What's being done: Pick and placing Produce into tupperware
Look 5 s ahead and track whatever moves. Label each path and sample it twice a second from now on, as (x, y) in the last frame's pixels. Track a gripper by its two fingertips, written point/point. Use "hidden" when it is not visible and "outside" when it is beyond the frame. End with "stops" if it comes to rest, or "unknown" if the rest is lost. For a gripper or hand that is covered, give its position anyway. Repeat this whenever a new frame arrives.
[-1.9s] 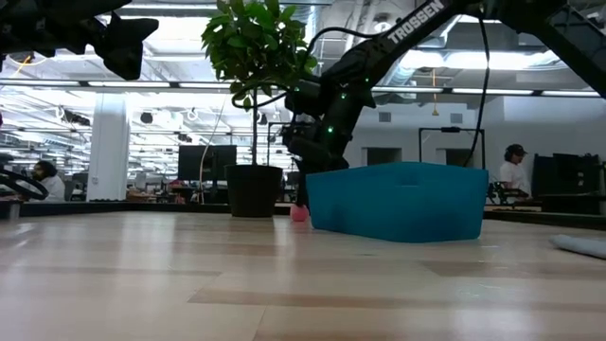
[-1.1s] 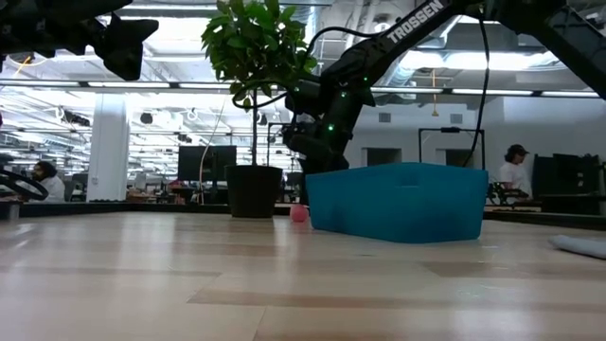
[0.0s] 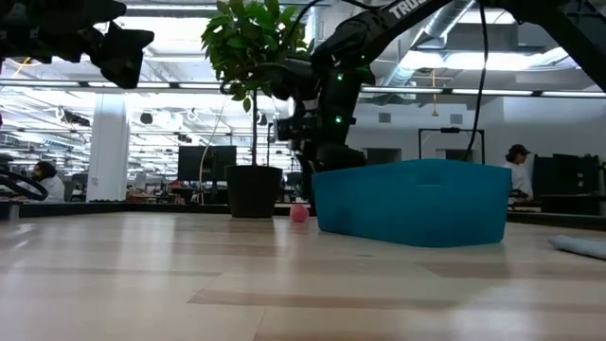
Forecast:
small pink fruit: (299, 213) (299, 213) (299, 213) (428, 215) (507, 216) stops
robot's left gripper: (153, 34)/(127, 11) (152, 33)/(126, 10) (152, 33)/(126, 10) (147, 30)/(118, 5) (149, 35)/(122, 12) (151, 33)/(126, 5) (157, 39)/(136, 13) (161, 43)/(142, 17) (163, 54)/(145, 29) stops
robot's right gripper: (317, 207)/(308, 198) (307, 198)/(296, 188) (304, 189)/(295, 183) (293, 209)/(285, 203) (310, 185)/(310, 192) (337, 107)/(335, 125) (400, 109)/(398, 124) (450, 137)/(456, 145) (478, 174)/(493, 172) (489, 190)/(504, 186) (488, 192)/(507, 190)

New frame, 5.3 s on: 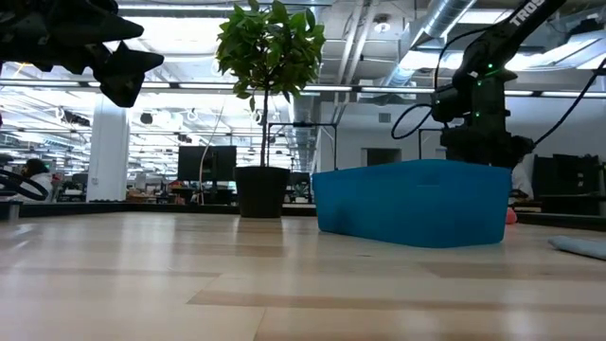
robot's left gripper: (163, 57)/(144, 32) (161, 55)/(141, 30) (161, 55)/(141, 30) (156, 54)/(133, 28) (145, 51)/(117, 24) (136, 37)/(103, 8) (143, 42)/(117, 13) (140, 35)/(111, 4) (139, 34)/(109, 4) (133, 31)/outside (133, 31)/outside
robot's right gripper: (480, 188)/(500, 191) (484, 188)/(506, 191) (476, 187)/(502, 194) (484, 211)/(515, 212) (479, 209)/(511, 210) (499, 208)/(533, 206) (499, 205)/(532, 204) (503, 203)/(534, 203) (499, 206)/(521, 208) (507, 225)/(525, 225) (510, 217)/(521, 217)

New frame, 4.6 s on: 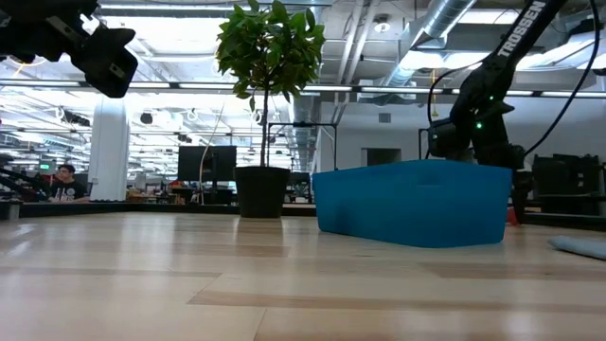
small pink fruit: (507, 216) hidden hidden (420, 78) (427, 26) (421, 74) (418, 111) (408, 132) (388, 134) hidden hidden
robot's left gripper: (132, 30)/outside (134, 32)/outside (143, 37)/(114, 7) (152, 18)/outside (166, 31)/outside (165, 41)/(153, 10) (162, 55)/(151, 24) (162, 55)/(150, 24) (160, 53)/(147, 22) outside (168, 27)/(168, 6)
robot's right gripper: (507, 225)/(525, 224) (502, 216)/(512, 216) (457, 182)/(467, 183) (410, 78)/(414, 85) (431, 47)/(429, 52) (421, 81)/(415, 77) (435, 131)/(422, 126) (423, 146)/(412, 145) (405, 144)/(390, 145) (357, 44)/(348, 59) outside/(430, 0)

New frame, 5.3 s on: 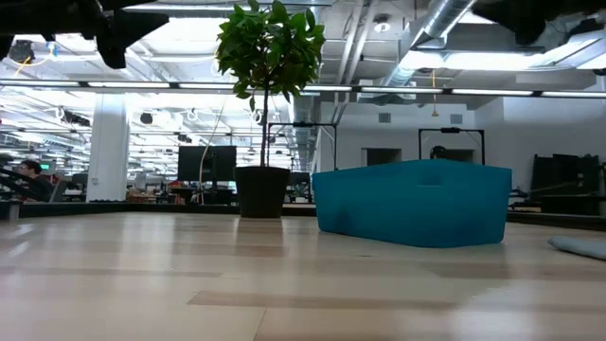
robot's left gripper: (170, 17)/outside (181, 33)/(175, 15) (194, 66)/(188, 52) (190, 80)/(182, 67) (183, 134)/(180, 128) (159, 179)/(155, 176) (167, 99)/(162, 87) (159, 81)/(147, 64) stops
robot's right gripper: outside/(470, 9) (486, 48)/(482, 65) (481, 63)/(472, 80) (480, 99)/(472, 108) (474, 108)/(472, 120) (474, 108)/(472, 120) (476, 105)/(472, 119) stops

